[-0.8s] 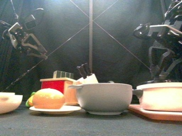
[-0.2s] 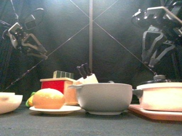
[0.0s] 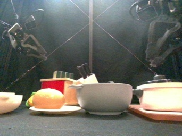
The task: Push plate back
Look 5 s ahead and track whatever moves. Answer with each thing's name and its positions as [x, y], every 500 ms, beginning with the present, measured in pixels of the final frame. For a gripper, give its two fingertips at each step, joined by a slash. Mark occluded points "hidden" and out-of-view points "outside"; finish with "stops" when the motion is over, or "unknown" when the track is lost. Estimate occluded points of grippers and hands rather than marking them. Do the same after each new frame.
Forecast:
pink tray: [166, 111] [166, 111] [166, 111] [167, 111] [165, 110] [163, 109] [161, 108] [159, 107] [157, 107] [156, 106] [155, 106]
cream pot with lid: [162, 95] [162, 95] [162, 95] [163, 95] [159, 95] [155, 95] [150, 95] [144, 95] [142, 96] [140, 96] [139, 96]
right gripper: [148, 63]/[154, 67] outside outside outside outside [171, 103]/[176, 104] [168, 103]/[173, 104] [163, 103]/[168, 104] [159, 103]/[163, 104] [155, 102]/[159, 103] [152, 100]/[156, 101]

